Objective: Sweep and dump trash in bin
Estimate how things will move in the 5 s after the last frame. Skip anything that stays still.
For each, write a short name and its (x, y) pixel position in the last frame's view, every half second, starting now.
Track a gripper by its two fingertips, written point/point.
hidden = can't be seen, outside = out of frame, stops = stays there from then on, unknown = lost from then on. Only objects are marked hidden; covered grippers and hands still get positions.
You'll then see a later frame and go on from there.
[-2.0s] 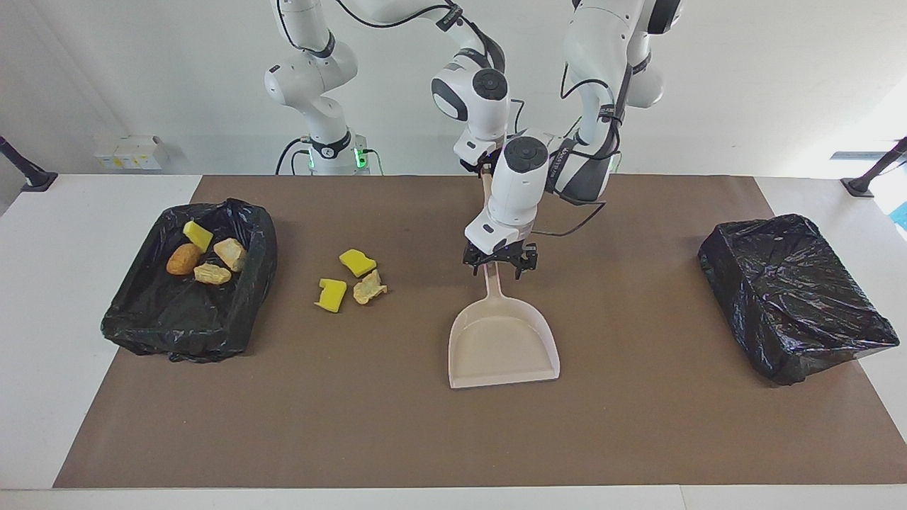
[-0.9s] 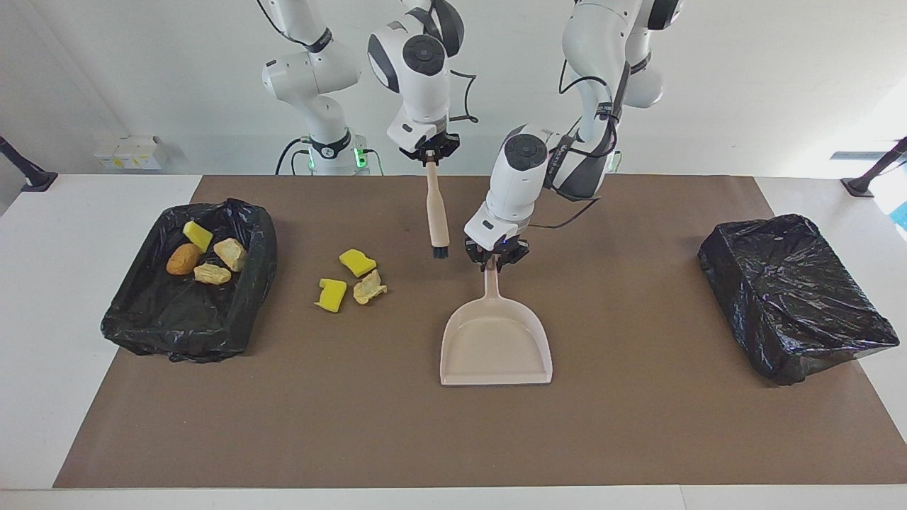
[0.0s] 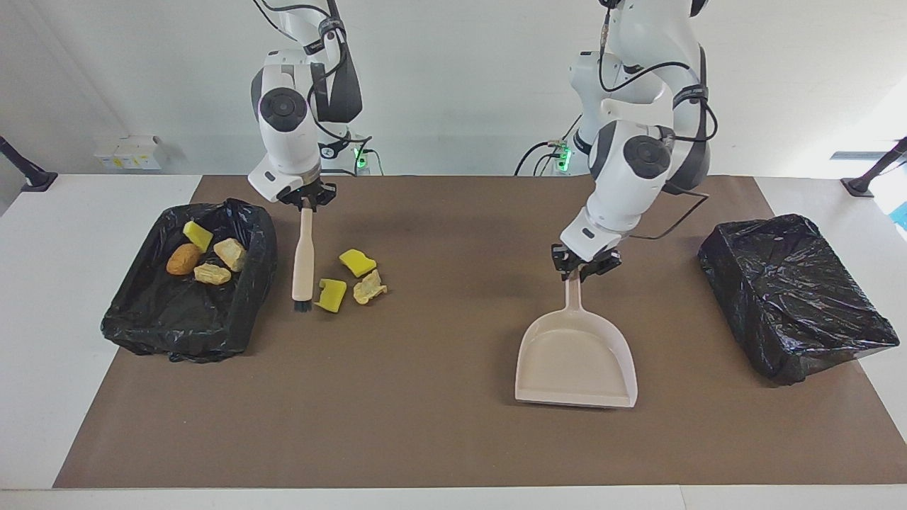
beige dustpan: (575, 353) (587, 326) (544, 289) (513, 264) (503, 269) (499, 271) (489, 267) (484, 270) (488, 276) (513, 275) (575, 274)
beige hand brush with black bristles: (303, 256) (324, 261) (379, 255) (398, 249) (379, 246) (374, 245) (415, 243) (450, 238) (455, 226) (433, 207) (442, 211)
yellow sponge piece: (357, 262) (361, 261) (403, 255) (424, 254) (422, 254) (423, 254) (444, 252) (471, 254) (485, 259) (510, 256) (569, 254)
yellow sponge piece: (332, 295) (341, 289) (393, 280) (409, 275) (401, 276) (402, 276) (429, 272) (466, 285) (488, 296) (512, 298) (580, 301)
tan bread scrap: (370, 288) (374, 287) (414, 280) (431, 279) (428, 278) (429, 278) (450, 277) (468, 280) (481, 286) (506, 288) (572, 289)
robot's left gripper: (566, 278)/(580, 280) (623, 258)/(636, 266) (606, 245)/(614, 257) (576, 234)/(580, 245) (564, 240)/(568, 251) (561, 240)/(565, 250) (551, 239)/(555, 250) (546, 245)/(551, 255) (550, 253)/(554, 263) (575, 254)/(579, 265) (643, 249)/(650, 261)
robot's right gripper: (303, 208)/(314, 209) (319, 215)/(330, 215) (381, 207)/(391, 207) (402, 202)/(411, 203) (375, 201)/(385, 201) (370, 198)/(380, 199) (408, 199)/(417, 199) (450, 192)/(460, 190) (440, 184)/(450, 182) (414, 161)/(425, 160) (439, 165)/(449, 165)

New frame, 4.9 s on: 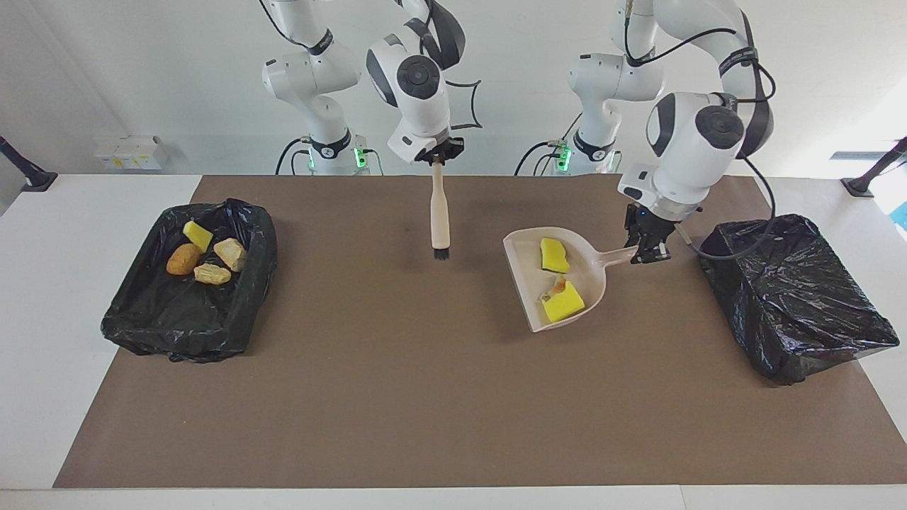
beige dustpan: (560, 275) (632, 272) (709, 255) (780, 251) (812, 252) (829, 252) (821, 250) (804, 246) (772, 246) (690, 258) (639, 276)
beige hand brush with black bristles: (439, 210) (454, 216) (461, 220) (460, 223) stops
yellow sponge piece: (554, 255) (624, 251) (699, 235) (768, 231) (794, 236) (800, 243) hidden hidden hidden (791, 248) (791, 248)
yellow sponge piece: (563, 302) (644, 300) (729, 282) (805, 277) (814, 286) (793, 297) (792, 300) (797, 298) stops
tan bread scrap: (556, 289) (632, 287) (714, 270) (787, 264) (807, 276) (803, 292) (801, 298) stops
robot's left gripper: (626, 250)/(632, 262) (705, 245)/(714, 257) (779, 229)/(788, 241) (858, 211)/(871, 222) outside outside outside outside (865, 191)/(876, 203) (761, 204)/(772, 216) (687, 210)/(700, 218)
robot's right gripper: (430, 162)/(440, 161) (456, 173)/(466, 173) (454, 178)/(463, 177) (452, 181)/(462, 181) (434, 193)/(468, 191) (388, 226)/(427, 229) (354, 237)/(397, 242) (282, 202)/(332, 209) (210, 180)/(263, 186) (196, 179)/(249, 185) (196, 179)/(249, 185)

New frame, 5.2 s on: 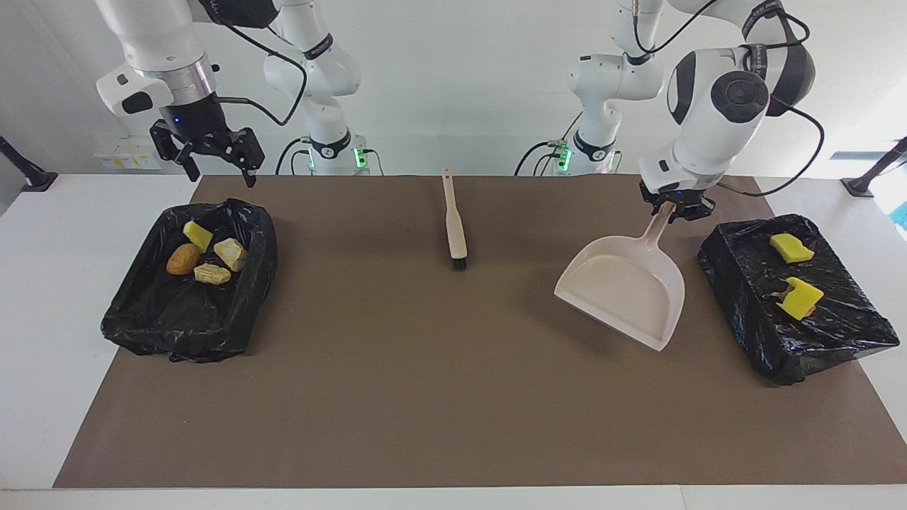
beige dustpan: (624, 285) (573, 301) (517, 332) (505, 337) (494, 342) (485, 346) stops
robot's left gripper: (658, 213)/(673, 219) (577, 228)/(591, 231) (509, 263)/(522, 263) (480, 273)/(494, 274) (464, 278)/(477, 278) (460, 280)/(481, 278) (476, 279)/(513, 273) (541, 272)/(582, 269) (627, 250)/(671, 254) (679, 234)/(725, 240) (688, 221)/(735, 226)
robot's right gripper: (198, 178)/(250, 184) (182, 175)/(232, 181) (183, 170)/(233, 173) (189, 170)/(240, 172) stops

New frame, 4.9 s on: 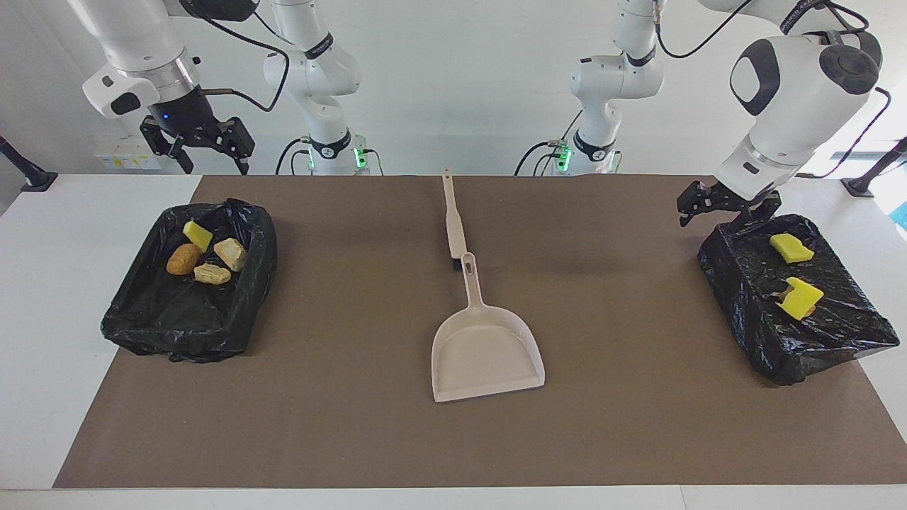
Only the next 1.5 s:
robot's left gripper: (686, 223)/(733, 228) (693, 211)/(742, 217) (700, 203)/(750, 209) (702, 197)/(753, 203)

